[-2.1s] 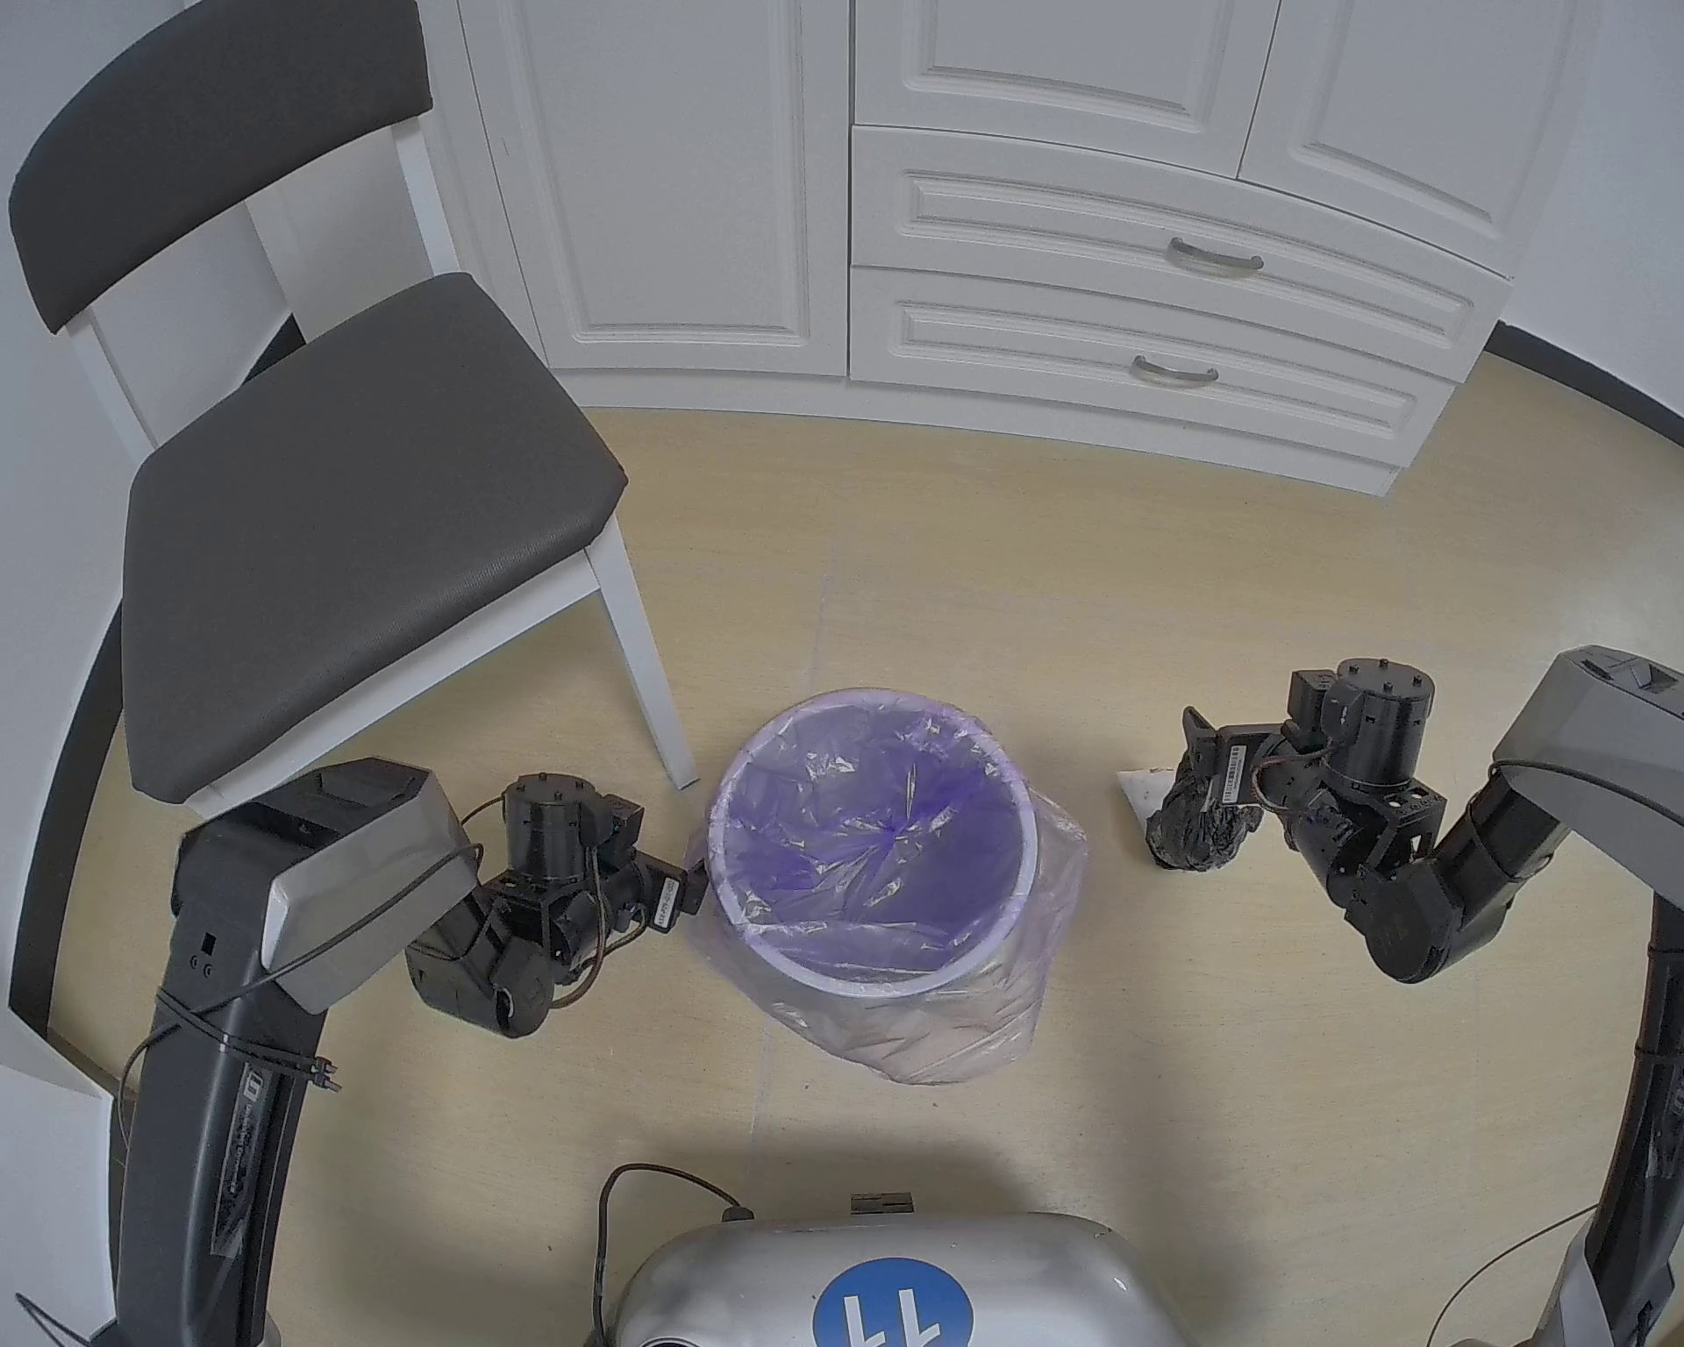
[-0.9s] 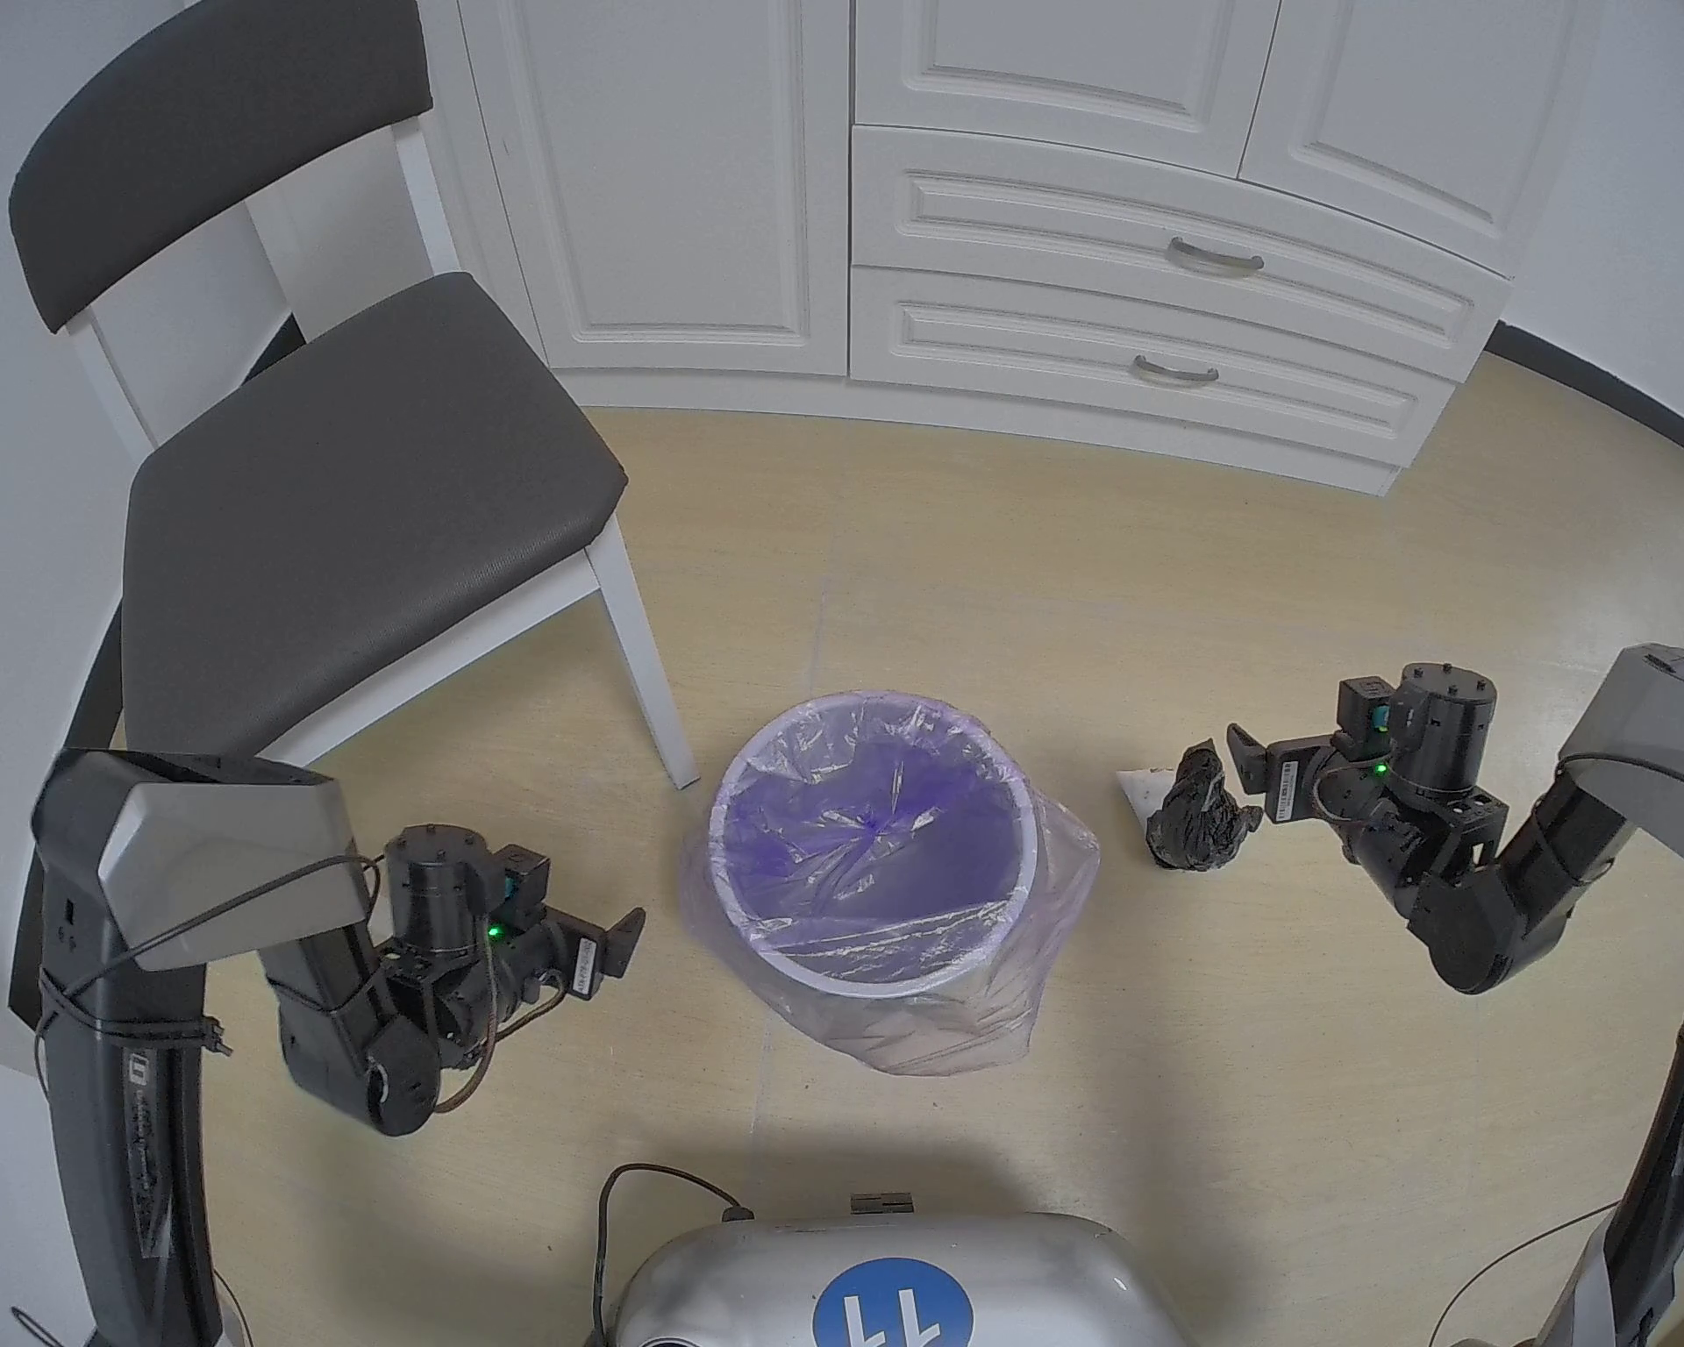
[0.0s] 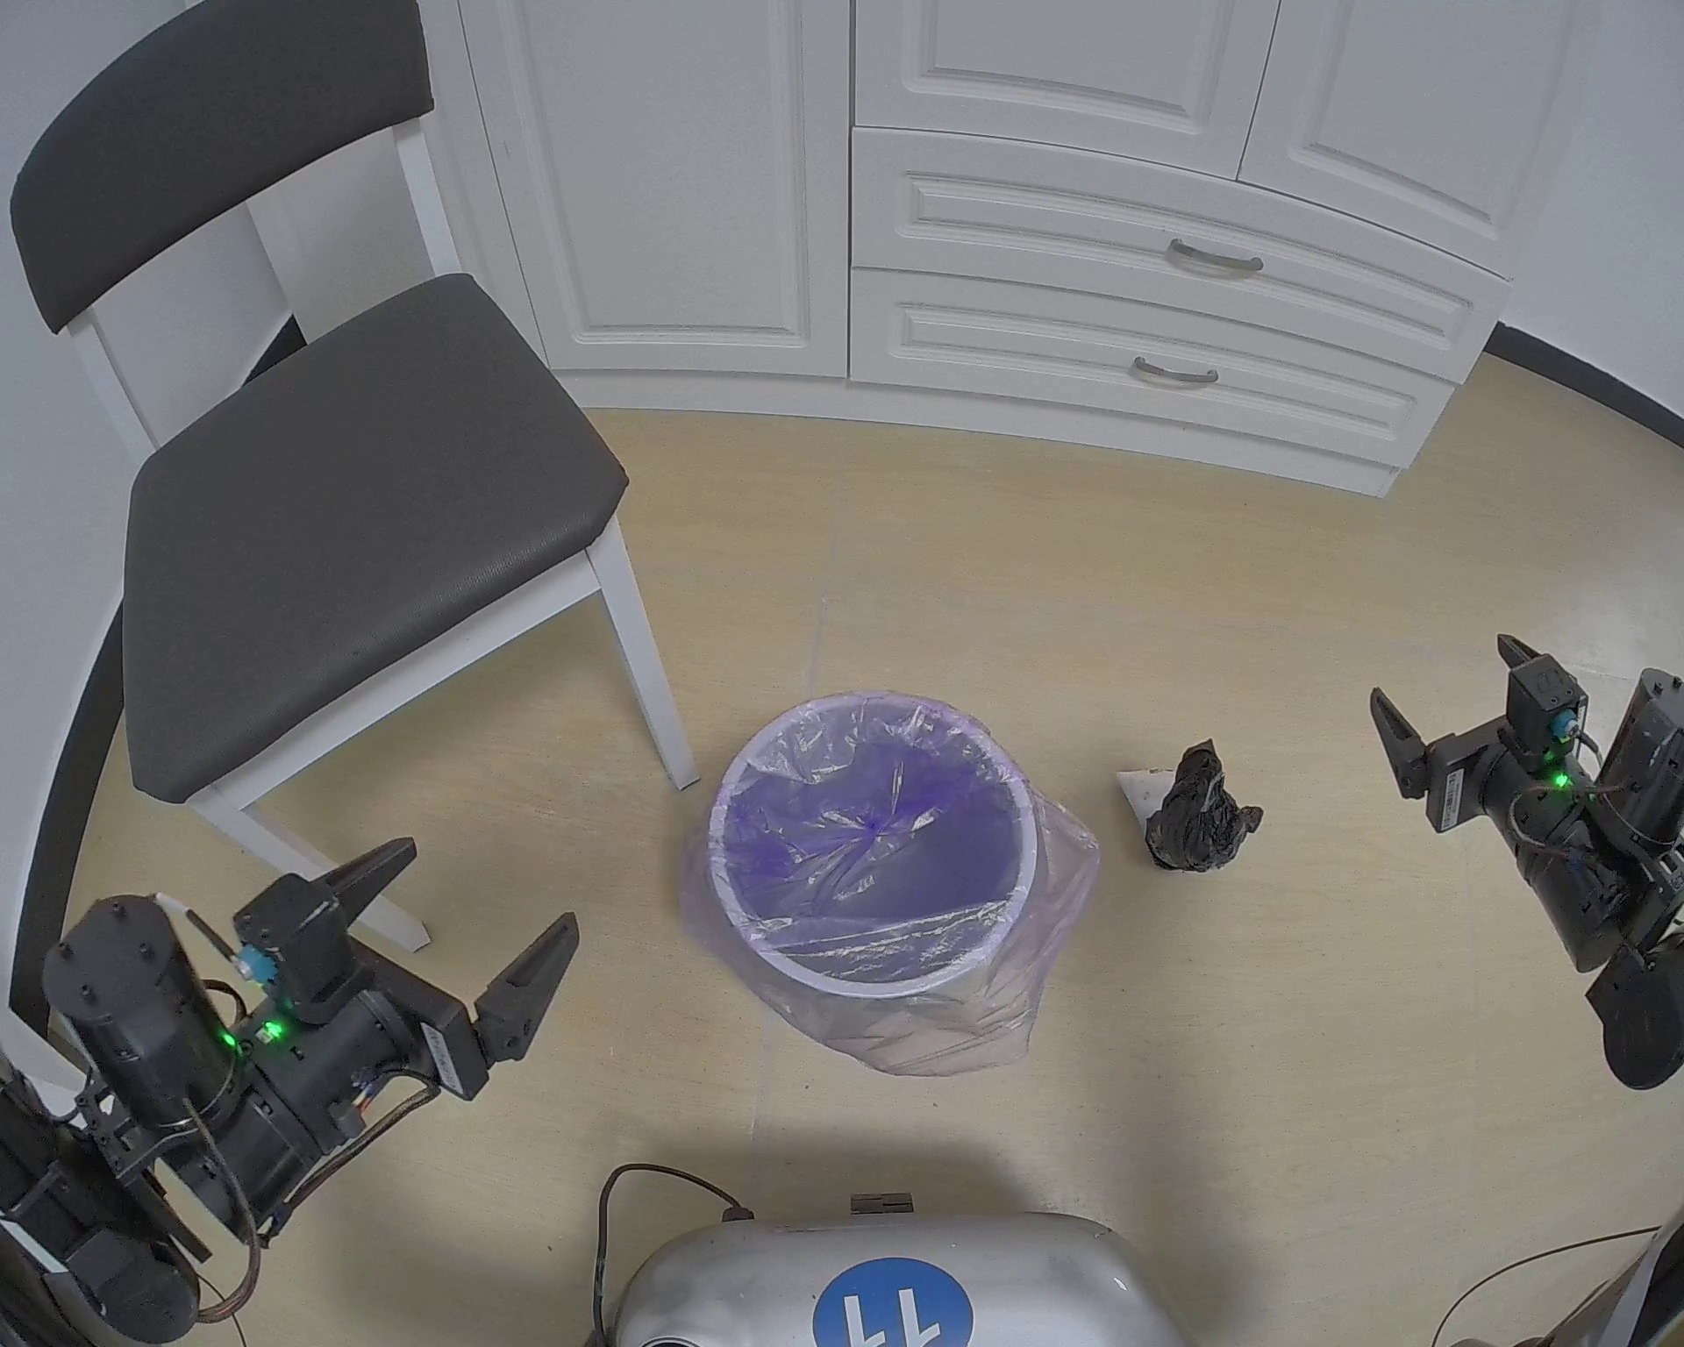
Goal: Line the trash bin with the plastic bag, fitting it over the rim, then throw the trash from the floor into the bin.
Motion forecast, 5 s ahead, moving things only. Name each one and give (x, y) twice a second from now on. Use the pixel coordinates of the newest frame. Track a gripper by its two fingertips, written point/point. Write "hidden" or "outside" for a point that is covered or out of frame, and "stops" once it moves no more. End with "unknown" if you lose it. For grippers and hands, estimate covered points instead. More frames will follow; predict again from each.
crumpled black and white trash: (1189, 810) (1189, 810) (1189, 810) (1189, 810) (1189, 810) (1189, 810) (1188, 810) (1186, 810) (1184, 810) (1239, 762) (1317, 687)
robot's left gripper: (408, 852)/(564, 923) (349, 807)/(506, 870) (281, 782)/(434, 834) (253, 785)/(400, 826) (198, 735)/(343, 768) (147, 705)/(286, 731) (149, 708)/(289, 734) (171, 719)/(314, 748) (167, 717)/(309, 744) (169, 717)/(310, 745) (189, 747)/(334, 789)
robot's right gripper: (1387, 695)/(1505, 645) (1407, 728)/(1501, 706) (1411, 691)/(1488, 647) (1271, 739)/(1373, 708) (1187, 806)/(1282, 785) (1178, 777)/(1269, 779) (1160, 790)/(1248, 797) (1150, 820)/(1237, 826) (1146, 844)/(1226, 849) (1213, 836)/(1222, 836) (1332, 729)/(1342, 726)

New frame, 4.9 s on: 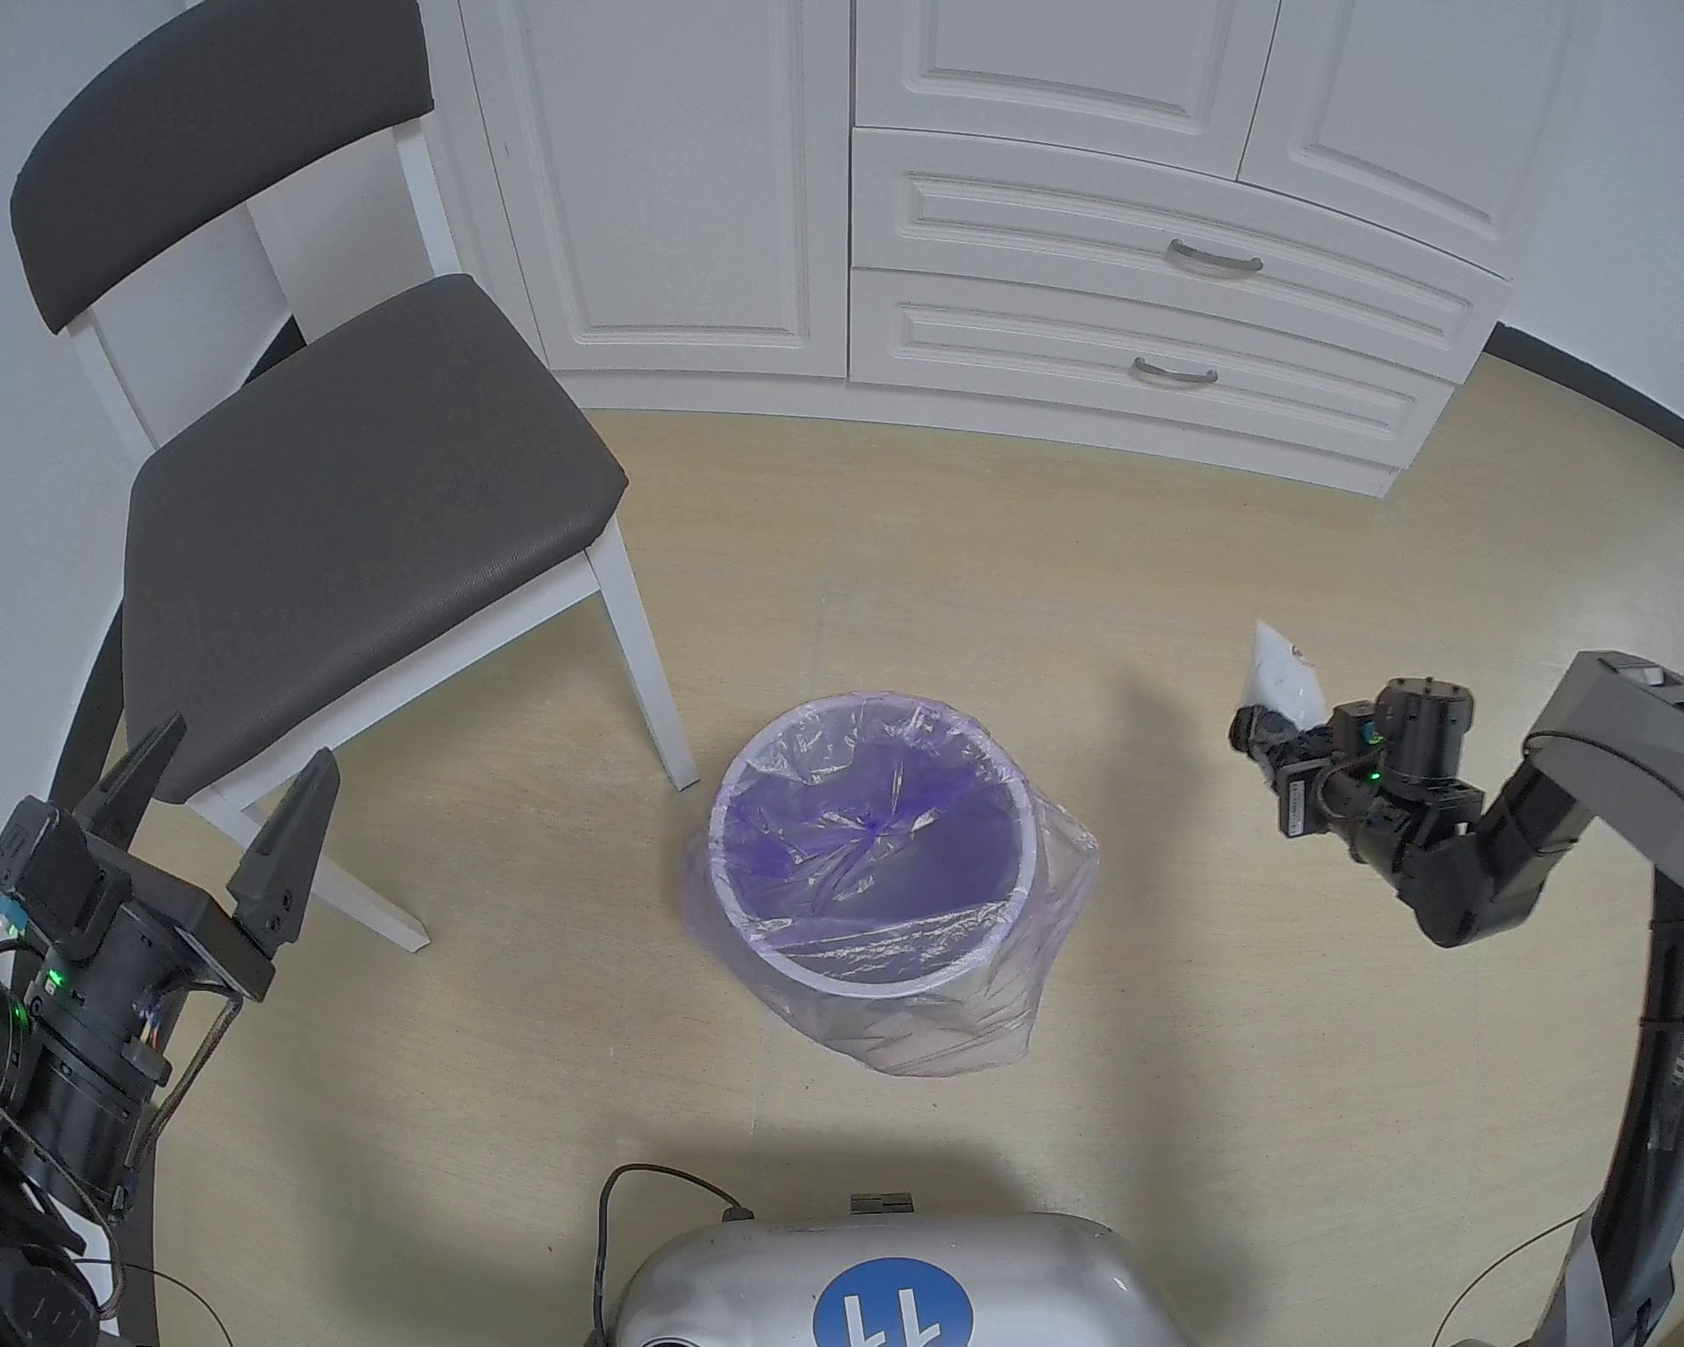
crumpled black and white trash: (1295, 713) (1405, 584) (1270, 599) (1102, 660) (1003, 711) (965, 735) (912, 759) (889, 779) (920, 834) (930, 847) (904, 848)
robot's left gripper: (180, 728)/(323, 762) (178, 772)/(323, 837) (215, 641)/(374, 693) (142, 545)/(291, 557) (109, 534)/(254, 539) (106, 532)/(250, 538) (111, 540)/(256, 550) (119, 547)/(264, 563) (116, 552)/(261, 570) (125, 555)/(269, 589) (122, 556)/(266, 590)
robot's right gripper: (1300, 760)/(1310, 757) (1416, 646)/(1428, 641) (1304, 634)/(1318, 625) (1090, 755)/(1105, 745) (994, 756)/(1010, 748) (981, 743)/(998, 736) (919, 797)/(935, 792) (885, 806)/(900, 804) (895, 837)/(910, 835) (954, 884)/(969, 878) (890, 863)/(904, 859)

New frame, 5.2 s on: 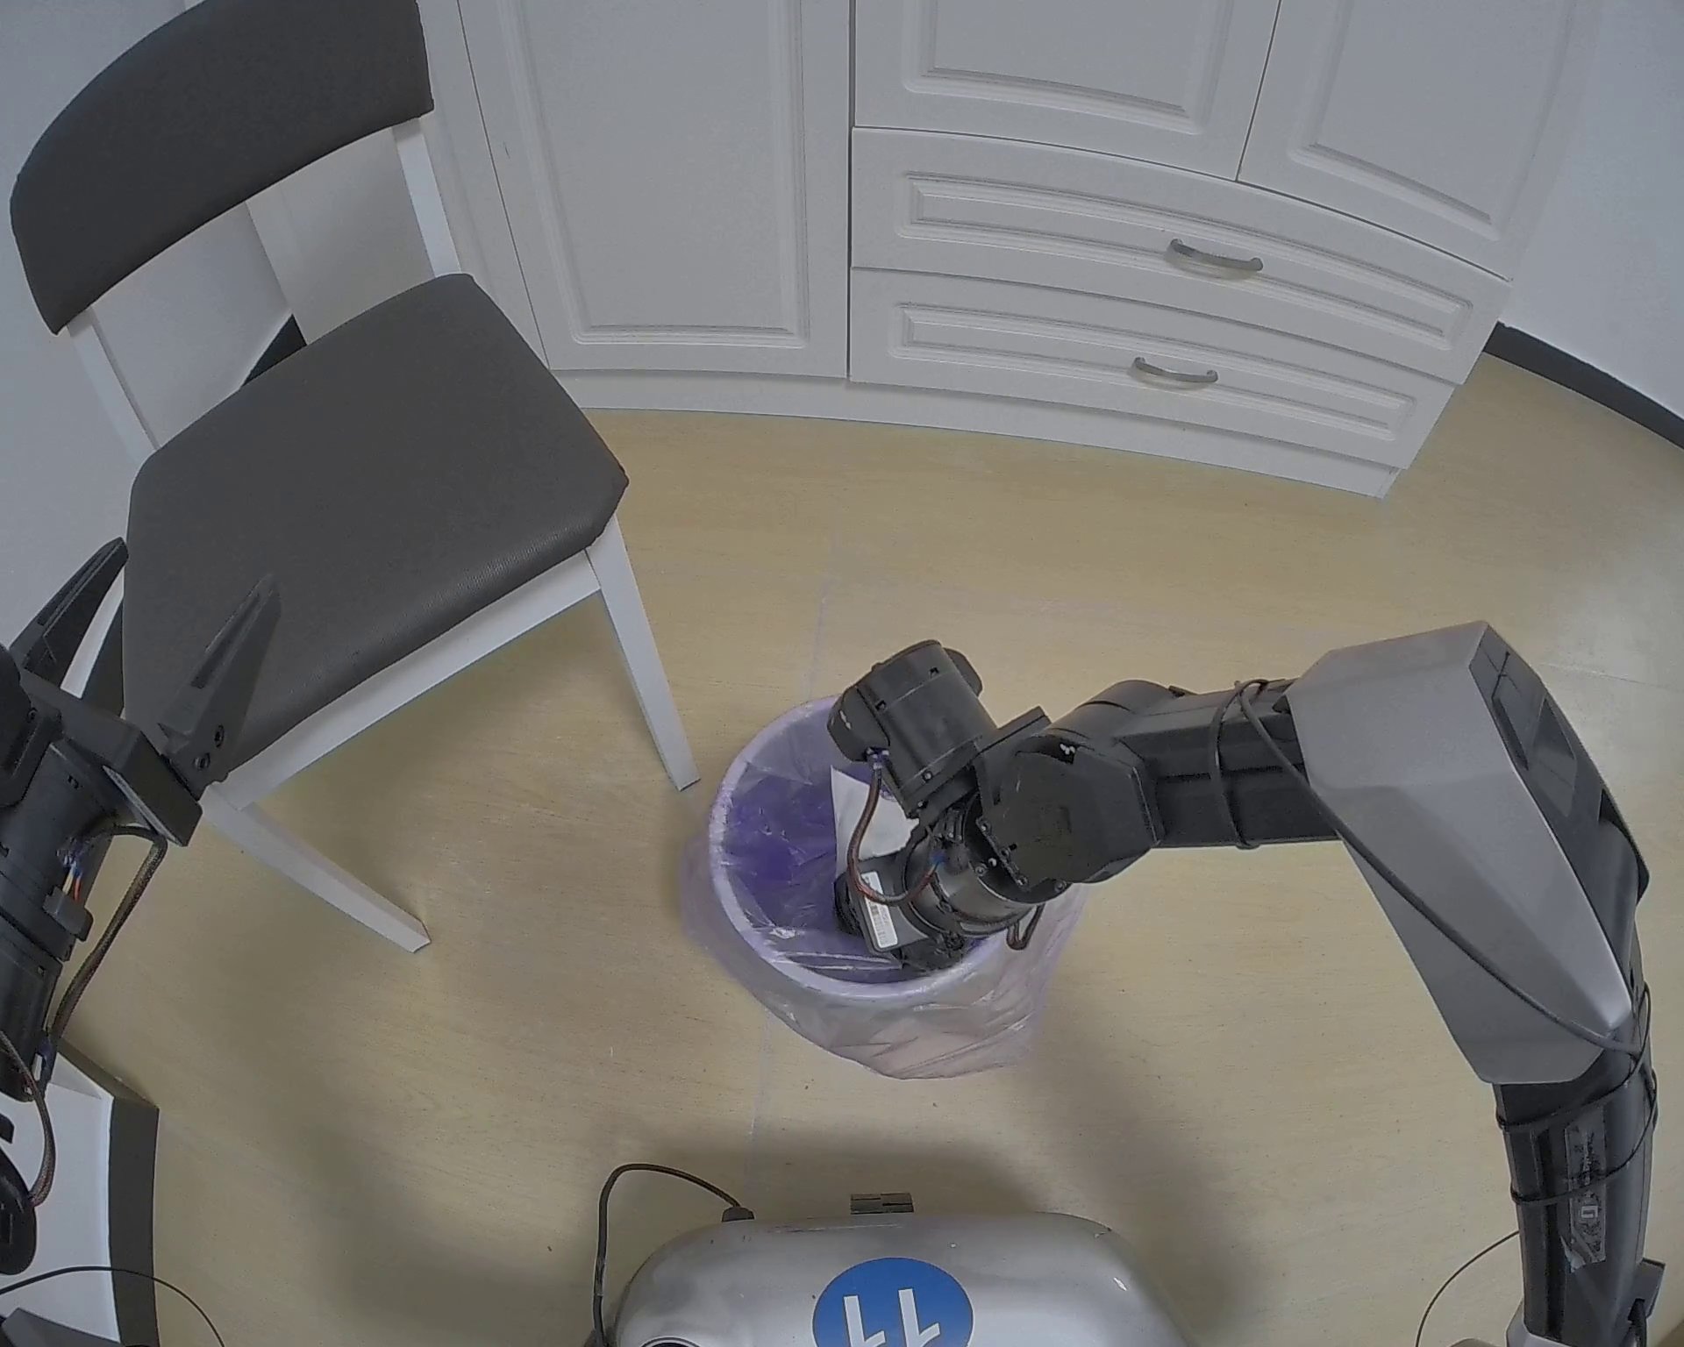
crumpled black and white trash: (900, 871) (889, 866) (889, 882) (889, 899) (886, 905) (883, 909) (879, 913) (877, 915) (873, 901) stops
robot's right gripper: (912, 903)/(926, 899) (900, 896)/(914, 891) (885, 895)/(898, 891) (906, 928)/(918, 922) (895, 936)/(907, 932) (890, 937)/(907, 930) (837, 930)/(959, 885) (867, 925)/(990, 870) (889, 892)/(929, 876) (874, 864)/(881, 862) (876, 869)/(888, 865)

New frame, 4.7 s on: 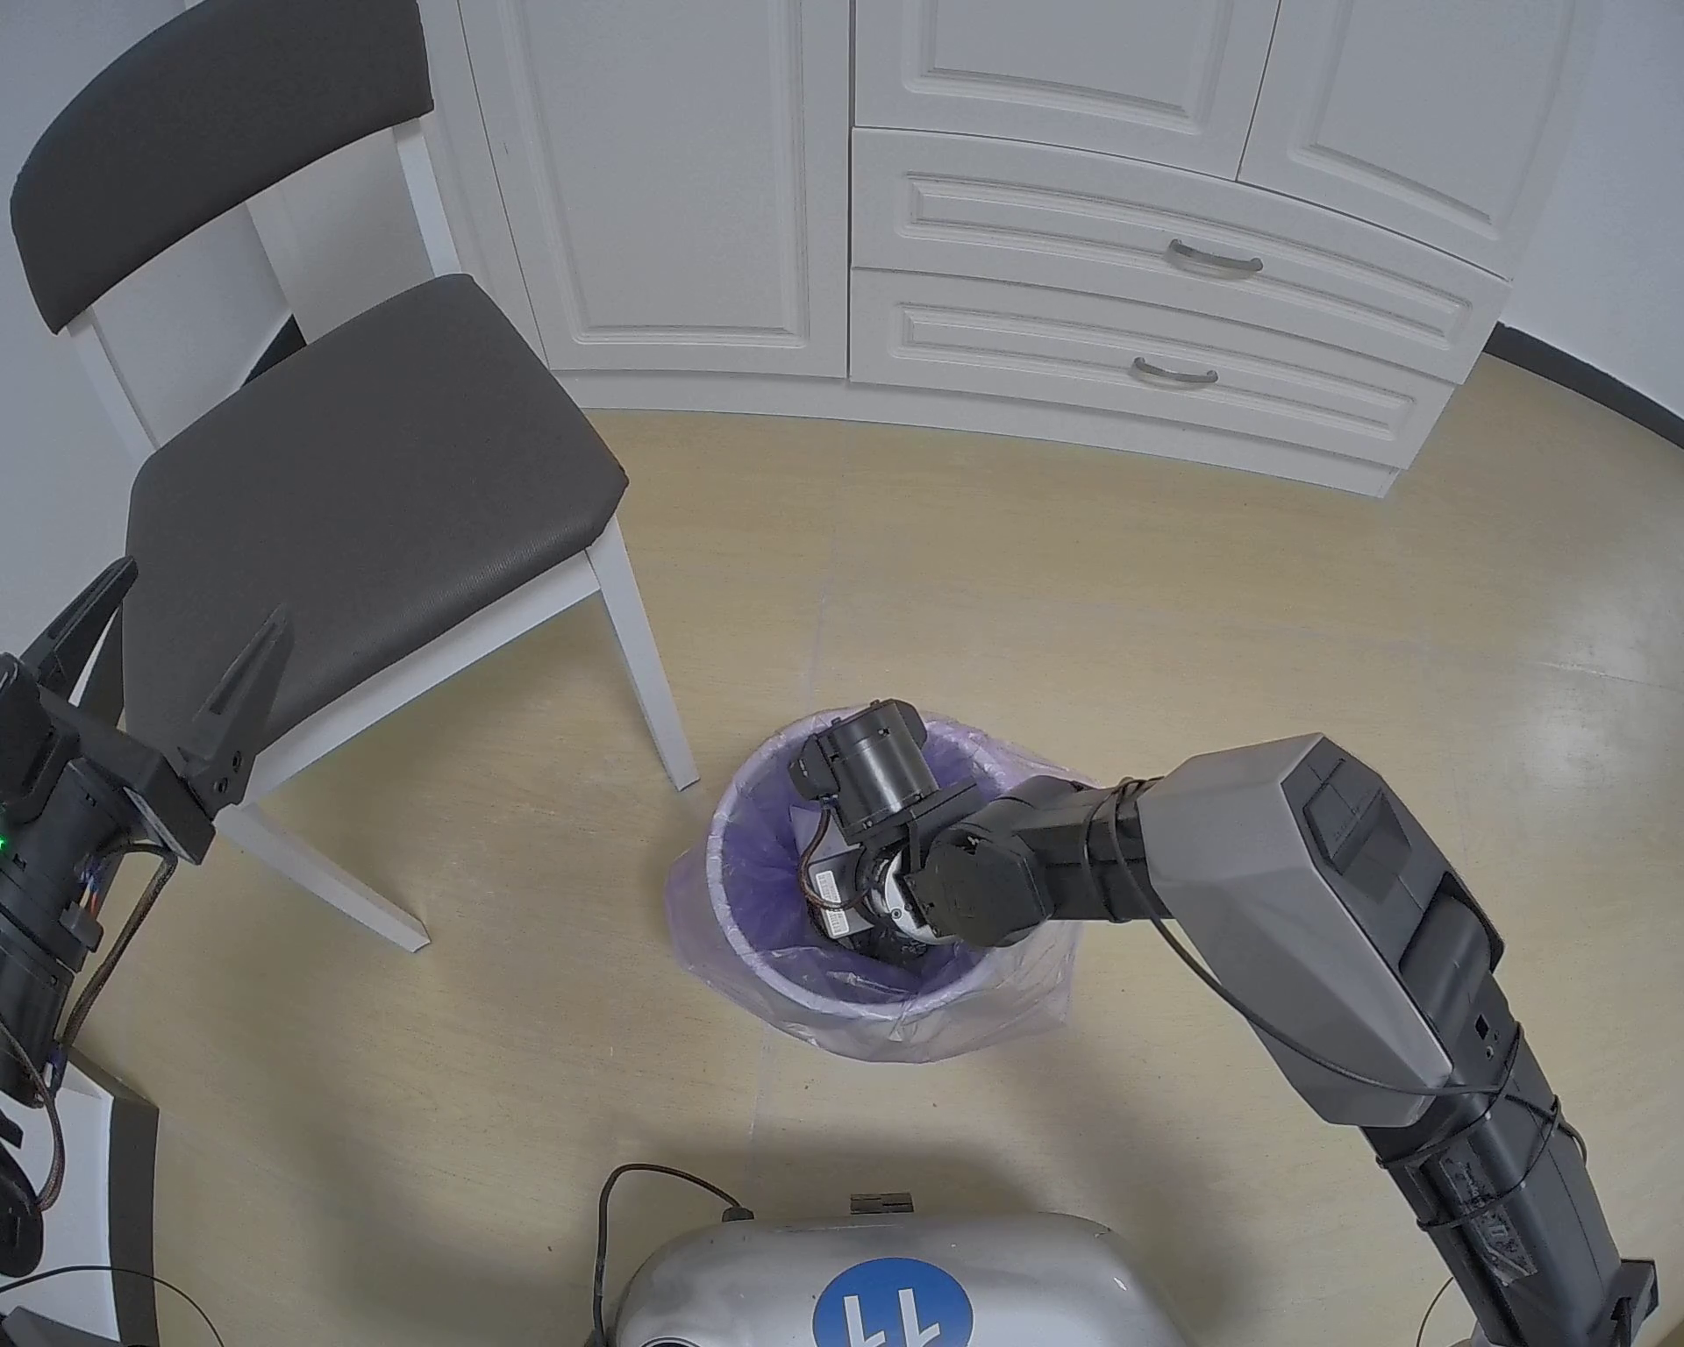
robot's left gripper: (131, 573)/(278, 619) (131, 572)/(278, 617) (136, 583)/(285, 631) (189, 633)/(337, 684) (201, 631)/(345, 667) (167, 672)/(305, 699) (134, 723)/(270, 752) (72, 702)/(206, 716) (54, 779)/(185, 804) outside/(116, 888) outside/(86, 997)
robot's right gripper: (875, 871)/(883, 869) (838, 857)/(925, 831) (872, 833)/(1008, 794) (1094, 783)/(1233, 760) (1274, 766)/(1395, 775) (1417, 753)/(1530, 776) (1509, 789)/(1612, 817) (1577, 786)/(1673, 823) (1625, 943)/outside outside outside

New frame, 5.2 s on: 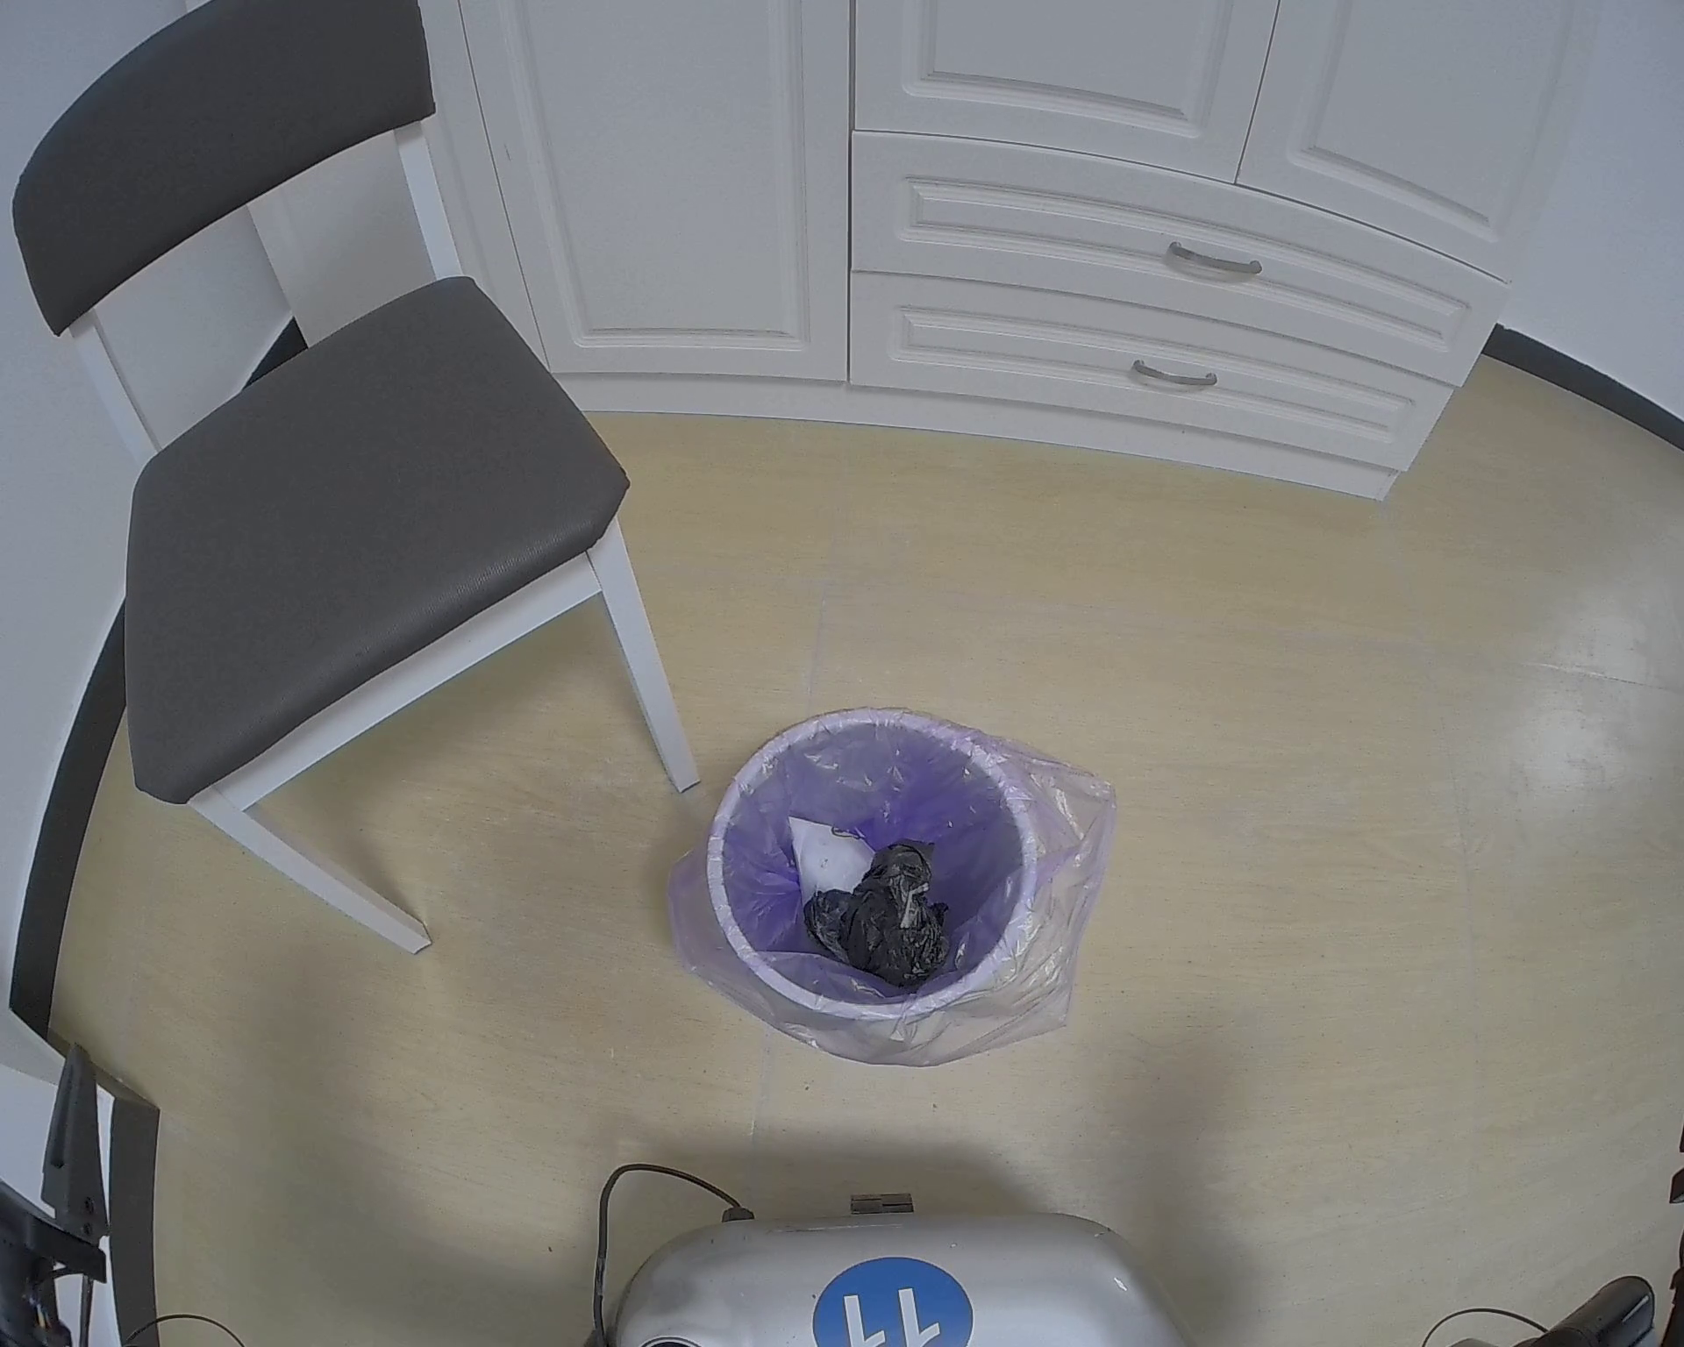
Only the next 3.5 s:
robot's left gripper: outside/(80, 1047) outside outside (22, 1102)/(129, 1137) (33, 1109)/(148, 1152) (75, 1130)/(196, 1191) stops
robot's right gripper: outside outside outside outside (1631, 1084)/outside (1585, 1128)/(1669, 1069) (1585, 1129)/(1670, 1078) (1567, 1147)/(1657, 1086)

